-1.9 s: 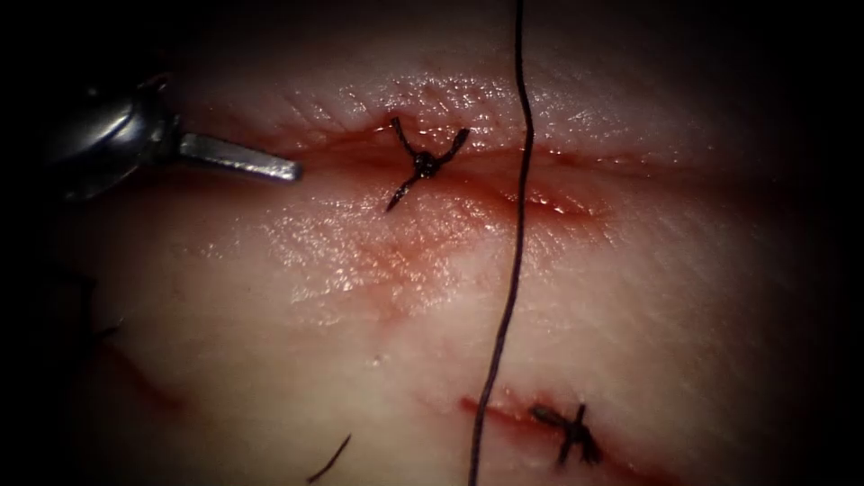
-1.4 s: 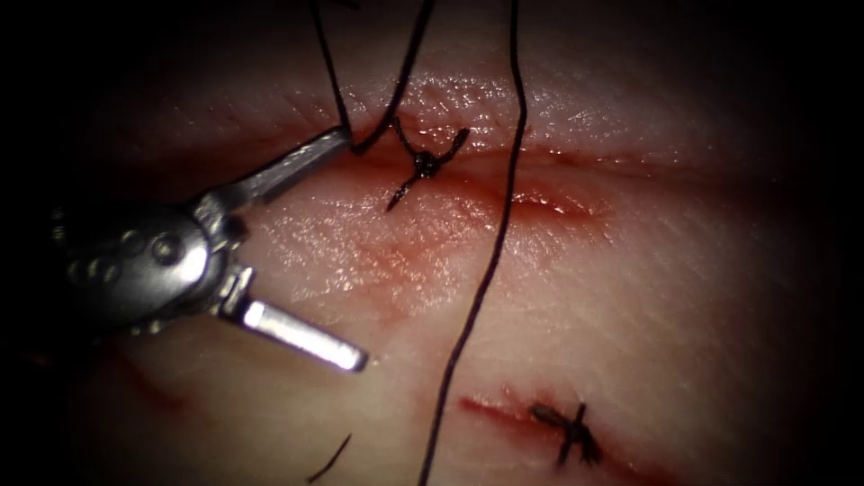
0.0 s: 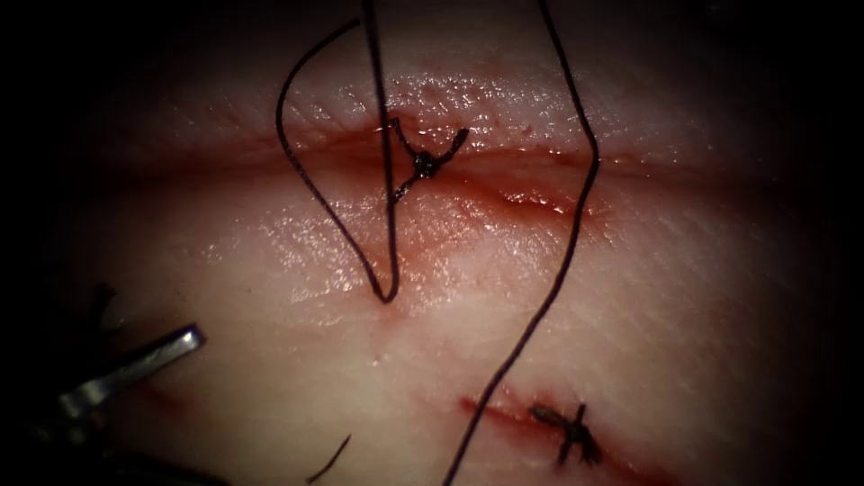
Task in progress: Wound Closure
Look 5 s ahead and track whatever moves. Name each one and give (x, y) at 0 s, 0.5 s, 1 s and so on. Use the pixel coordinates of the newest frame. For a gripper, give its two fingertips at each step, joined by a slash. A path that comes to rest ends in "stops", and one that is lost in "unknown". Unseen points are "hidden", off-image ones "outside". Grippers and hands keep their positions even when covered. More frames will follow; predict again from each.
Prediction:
black suture thread: (445, 203) (443, 203) (441, 203) (439, 203) (424, 151) (409, 99) (394, 47) (383, 50) (378, 51) (379, 53) (364, 54)
left gripper: (198, 335)/(236, 484) (309, 301)/(333, 411) (420, 268)/(431, 337) (531, 235)/(528, 262) (497, 176)/(494, 197) (463, 118)/(460, 132) (429, 59)/(427, 68) (320, 64)/(326, 198) (335, 196)/(339, 353) (413, 286)/(403, 407) (430, 307)/(417, 382)
right gripper: outside outside outside (759, 119)/(729, 181) (736, 145)/(707, 220) (713, 171)/(684, 259) (690, 197)/(661, 298) (673, 208)/(645, 310) (667, 212)/(639, 315) stops

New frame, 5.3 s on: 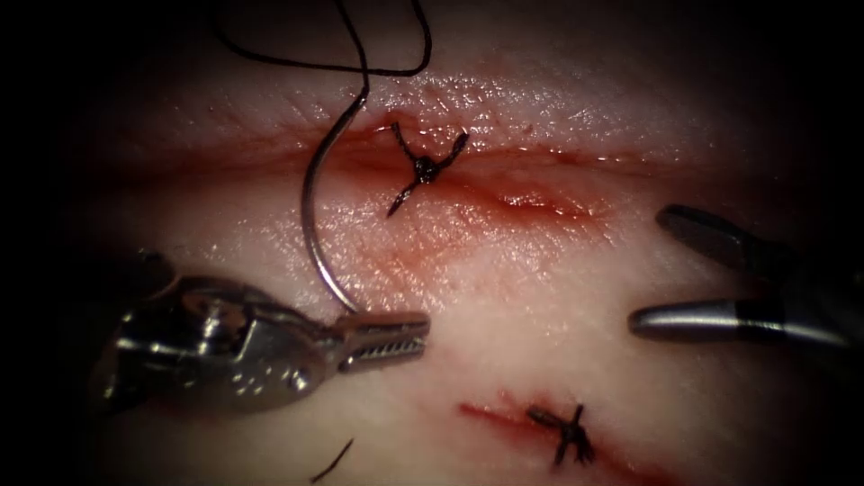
curved suture needle: (321, 228) (405, 242) (451, 239) (464, 243) (513, 238) (667, 169) (688, 144) (619, 155) (577, 154) (546, 150) (515, 145)
black suture thread: (340, 50) (354, 50) (354, 49) (354, 49) (354, 49) (343, 51) (340, 51) (345, 52) (351, 55) (359, 58) (366, 61)
left gripper: (428, 323)/(424, 348) (471, 387)/(459, 420) (494, 404)/(478, 442) (504, 414)/(486, 452) (484, 287)/(418, 480) (519, 212)/(504, 276) (540, 201)/(540, 219) (504, 241)/(504, 257) (490, 260)/(490, 276) (485, 271)/(485, 287) (480, 281)/(480, 298)
right gripper: (660, 216)/(630, 321) (610, 246)/(610, 312) (488, 158)/(497, 217) (425, 154)/(431, 212) (460, 156)/(457, 188) (631, 76)/(627, 98) (660, 49)/(655, 70) (594, 49)/(582, 77) (553, 49)/(539, 80) (522, 48)/(507, 80) (491, 47)/(475, 81)

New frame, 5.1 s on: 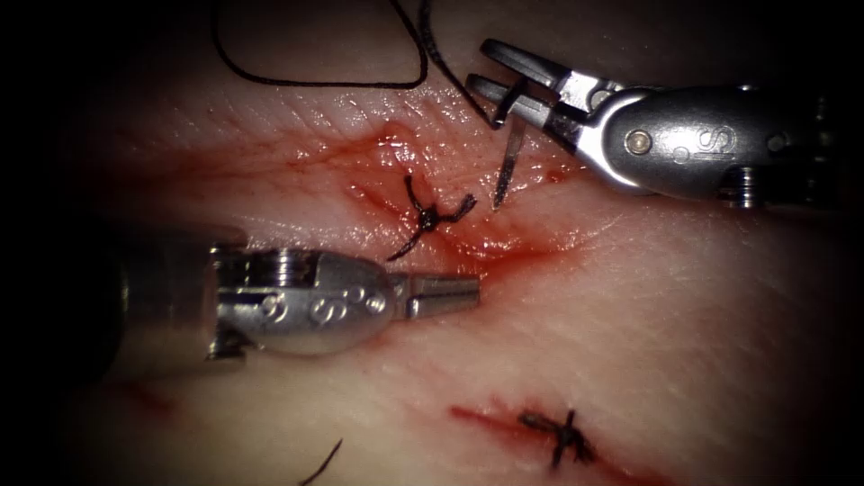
curved suture needle: (509, 144) (482, 199) (459, 238) (467, 243) (493, 231) (514, 206) (523, 175) (506, 168) (509, 165) (501, 171) (494, 186)
black suture thread: (367, 62) (365, 85) (361, 109) (366, 112) (378, 100) (383, 86) (376, 71) (354, 61) (344, 58) stops
left gripper: (479, 283)/(479, 300) (447, 272)/(447, 288) (431, 266)/(431, 282) (444, 266)/(444, 282) (471, 268)/(471, 284) (509, 266)/(509, 282) (508, 271)/(508, 287) (500, 273)/(500, 288) (495, 270)/(495, 285) (495, 275)/(495, 290) (493, 278)/(493, 293)
right gripper: (485, 47)/(468, 81) (465, 108)/(451, 141) (447, 155)/(434, 187) (454, 164)/(441, 195) (478, 154)/(464, 185) (499, 130)/(483, 161) (503, 97)/(485, 127) (480, 76)/(464, 103) (491, 63)/(477, 84) (475, 86)/(464, 103) (461, 116)/(452, 130)

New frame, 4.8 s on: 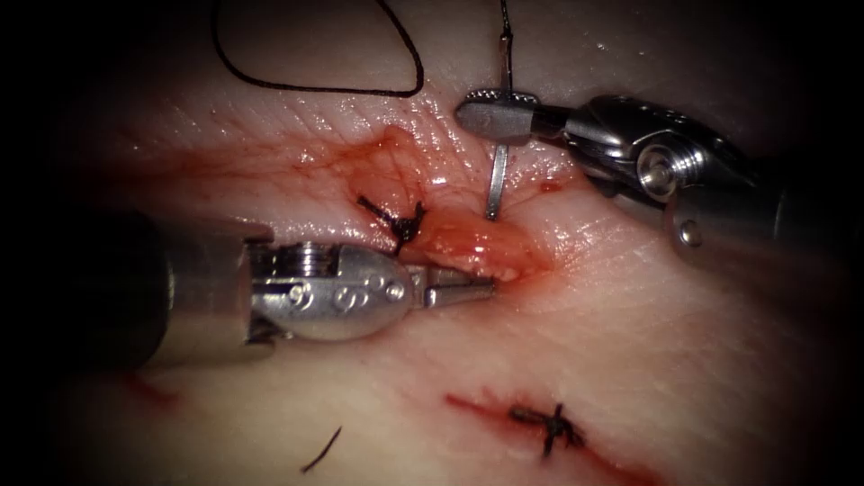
curved suture needle: (497, 175) (490, 202) (488, 211) (490, 201) (484, 207) (482, 246) (475, 240) (477, 232) (482, 227) (487, 230) (490, 231)
black suture thread: (340, 58) (347, 58) (350, 57) (348, 55) (350, 57) (363, 61) (366, 60) (362, 57) stops
left gripper: (494, 278)/(494, 293) (492, 277)/(492, 293) (491, 272)/(491, 289) (489, 266)/(489, 282) (486, 271)/(486, 286) (487, 275)/(487, 291) (470, 266)/(469, 282) (457, 261)/(454, 283) (447, 258)/(440, 288) (457, 249)/(442, 306) (481, 274)/(460, 331)
right gripper: (466, 100)/(456, 115) (454, 140)/(446, 153) (456, 137)/(441, 167) (469, 90)/(447, 132) (468, 92)/(457, 110) (465, 136)/(456, 153) (476, 129)/(469, 168) (504, 116)/(501, 162) (536, 105)/(537, 151) (523, 117)/(522, 165) (518, 123)/(517, 171)

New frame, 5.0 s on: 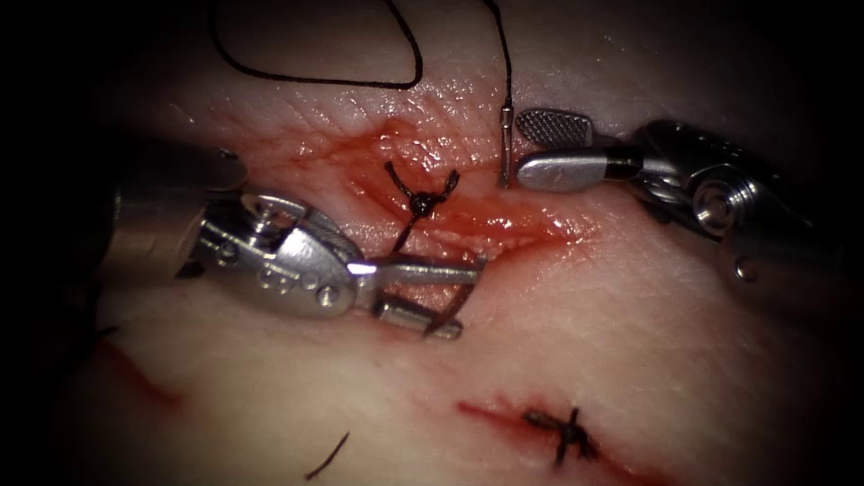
curved suture needle: (490, 231) (485, 272) (480, 313) (479, 341) (496, 242) (518, 144) (535, 157) (557, 180) (563, 202) (578, 214) (587, 219)
black suture thread: (358, 57) (371, 65) (384, 73) (386, 74) (409, 80) (432, 86) (433, 87) (435, 90) stops
left gripper: (481, 274)/(460, 331) (482, 304)/(470, 350) (484, 333)/(479, 370) (480, 373)/(474, 408) (497, 284)/(492, 325) (522, 199)/(520, 244) (548, 236)/(549, 275) (579, 276)/(578, 315) (584, 294)/(582, 335) (548, 247)/(572, 373) (495, 176)/(549, 394)
right gripper: (518, 123)/(517, 171) (542, 130)/(540, 163) (565, 136)/(562, 154) (570, 147)/(566, 161) (591, 141)/(595, 164) (615, 136)/(629, 163) (614, 147)/(632, 159) (571, 182)/(575, 190) (534, 192)/(533, 201) (525, 175)/(525, 187) (540, 154)/(536, 172)

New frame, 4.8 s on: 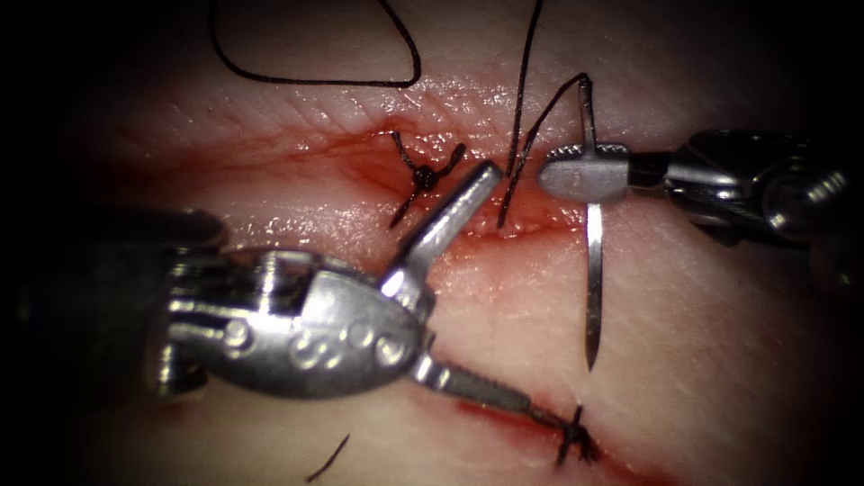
curved suture needle: (593, 220) (578, 216) (564, 212) (548, 207) (528, 193) (514, 184) (510, 189) (505, 195) (498, 206) stops
black suture thread: (440, 93) (438, 92) (436, 90) (434, 90) (429, 92) (427, 93) (427, 93) (425, 94) (420, 96) stops
left gripper: (493, 169)/(556, 421) (499, 188)/(539, 353) (506, 206)/(522, 285) (509, 225)/(506, 235) (495, 240)/(489, 255) (484, 254)/(476, 272) (480, 260)/(469, 275) (478, 260)/(467, 275) (479, 254)/(463, 273) (480, 261)/(466, 282) (481, 278)/(473, 297)
right gripper: (544, 161)/(540, 177) (534, 143)/(529, 165) (525, 125)/(518, 154) (514, 106)/(506, 140) (501, 82)/(491, 117) (495, 63)/(483, 97) (497, 59)/(482, 94) (489, 68)/(474, 103) (476, 87)/(461, 122) stops

